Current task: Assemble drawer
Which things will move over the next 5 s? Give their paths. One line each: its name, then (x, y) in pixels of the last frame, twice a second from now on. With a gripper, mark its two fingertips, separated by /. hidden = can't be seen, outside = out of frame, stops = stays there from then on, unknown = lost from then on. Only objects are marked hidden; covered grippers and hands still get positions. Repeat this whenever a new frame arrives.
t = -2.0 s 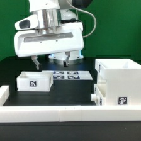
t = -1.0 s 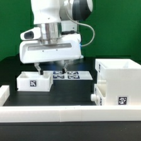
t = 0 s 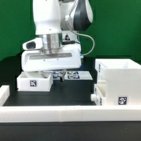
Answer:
small white drawer with knob: (35, 81) (39, 81) (43, 80) (50, 78) (56, 78) (62, 77) (67, 77) (71, 77) (75, 77) (78, 79) (80, 80)
gripper: (46, 83)/(60, 82) (54, 82)/(56, 82) (56, 81)/(59, 81) (66, 75)/(68, 75) (68, 75)/(70, 75) (68, 75)/(70, 74) (67, 75)/(68, 74) (65, 75)/(65, 74) (65, 75)/(65, 75) (66, 77)/(66, 76) (67, 79)/(67, 78)

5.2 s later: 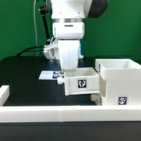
small white drawer with knob: (81, 81) (80, 83) (81, 83) (83, 83) (84, 83) (85, 84) (86, 86) (81, 92) (74, 98) stops
gripper: (69, 80)/(69, 79) (69, 82)/(69, 81) (68, 81)/(68, 81) (71, 81)/(71, 80) (72, 81)/(72, 80) (72, 83)/(72, 82) (73, 84)/(73, 83) (76, 82)/(76, 82) (79, 82)/(78, 82) (76, 88)/(75, 83) (70, 97)/(70, 88)

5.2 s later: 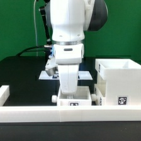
small white drawer with knob: (74, 98) (73, 98) (74, 96) (73, 91) (72, 85) (77, 85) (76, 85) (80, 85) (83, 85) stops
gripper: (70, 99)/(70, 89) (69, 98)/(69, 91) (69, 93)/(69, 92) (68, 90)/(68, 89) (67, 82)/(67, 82) (70, 82)/(70, 82) (70, 82)/(70, 82) (75, 82)/(74, 82) (75, 83)/(75, 82) (75, 82)/(75, 81) (75, 80)/(74, 79)

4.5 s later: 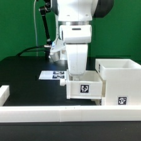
small white drawer with knob: (83, 85) (83, 84) (83, 83) (85, 83) (89, 83) (92, 83) stops
gripper: (75, 82)/(75, 81) (75, 80)/(74, 79) (74, 80)/(74, 80) (77, 81)/(77, 80) (80, 80)/(80, 80) (83, 81)/(83, 80) (84, 82)/(83, 80) (84, 81)/(82, 74) (79, 68)/(79, 63) (62, 74)/(62, 68) (62, 84)/(62, 76)

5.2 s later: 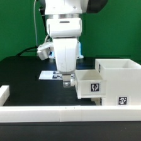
small white drawer with knob: (93, 84) (95, 84) (100, 83) (110, 83) (111, 83) (111, 83) (111, 83) (111, 83) (112, 82) (116, 81) (116, 82)
white drawer cabinet: (120, 85) (120, 85) (120, 85) (120, 85) (120, 85) (120, 85) (120, 85) (120, 85) (121, 84) (122, 83) (122, 83)
gripper: (66, 86)/(65, 78) (69, 87)/(68, 80) (81, 88)/(78, 80) (91, 89)/(87, 81) (91, 89)/(87, 81) (91, 89)/(87, 80) (91, 90)/(88, 80) (90, 90)/(87, 81) (93, 90)/(90, 80) (99, 88)/(95, 77) (97, 88)/(93, 77)

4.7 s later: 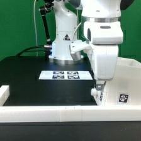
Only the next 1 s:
small white drawer with knob: (117, 81) (116, 82) (114, 83)
white drawer cabinet: (123, 82) (121, 83) (120, 84)
gripper: (98, 88)/(94, 77) (85, 87)/(81, 77) (74, 82)/(72, 73)

